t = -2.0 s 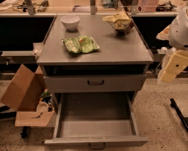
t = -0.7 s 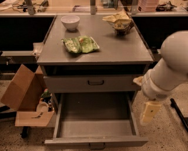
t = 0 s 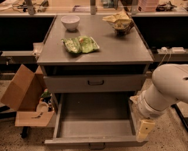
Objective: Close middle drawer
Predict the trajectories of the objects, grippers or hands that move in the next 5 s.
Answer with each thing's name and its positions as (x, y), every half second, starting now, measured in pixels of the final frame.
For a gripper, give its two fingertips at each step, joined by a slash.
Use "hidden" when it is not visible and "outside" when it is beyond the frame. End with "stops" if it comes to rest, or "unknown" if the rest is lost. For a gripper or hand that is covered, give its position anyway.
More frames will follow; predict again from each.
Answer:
gray drawer with black handle: (96, 121) (96, 121) (96, 121) (96, 121) (96, 121) (96, 121) (96, 121) (96, 120) (95, 118) stops
robot gripper: (130, 98)/(140, 140) (129, 111)/(136, 146) (127, 131)/(130, 148) (127, 145)/(127, 148) (124, 150)/(125, 150) (123, 149)/(124, 150) (123, 148)/(123, 150) (123, 145)/(125, 150) (123, 139)/(129, 150) (123, 138)/(129, 150) (123, 138)/(126, 146)

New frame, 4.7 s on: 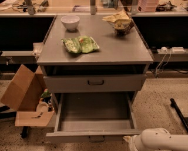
gray drawer with black handle: (95, 117) (95, 117) (95, 117) (95, 116) (95, 116) (95, 116) (95, 116) (95, 113) (95, 111) stops
robot gripper: (123, 137)/(127, 150) (123, 139)/(125, 144) (123, 139)/(124, 141) (124, 139)/(124, 141) (123, 138)/(124, 140) (123, 137)/(124, 140) (123, 136)/(124, 143) (124, 130)/(126, 149) (124, 126)/(127, 150) (123, 126)/(125, 144) (123, 128)/(123, 130)

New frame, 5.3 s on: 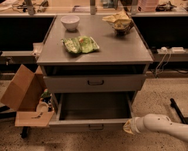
gray drawer with black handle: (95, 110) (95, 110) (95, 110) (95, 108) (95, 106) stops
robot gripper: (123, 127)/(124, 129) (123, 127)/(124, 129) (123, 126)/(124, 131) (124, 121)/(125, 138) (124, 117)/(126, 142) (124, 117)/(125, 136) (122, 118)/(123, 122) (122, 118)/(123, 121) stops

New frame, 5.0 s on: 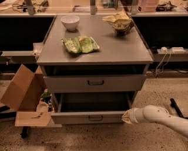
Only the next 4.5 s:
robot gripper: (122, 117)/(122, 119) (122, 115)/(123, 122) (122, 113)/(123, 125) (121, 112)/(123, 125) (121, 112)/(121, 120) (120, 112)/(120, 116) (119, 112)/(119, 114) stops

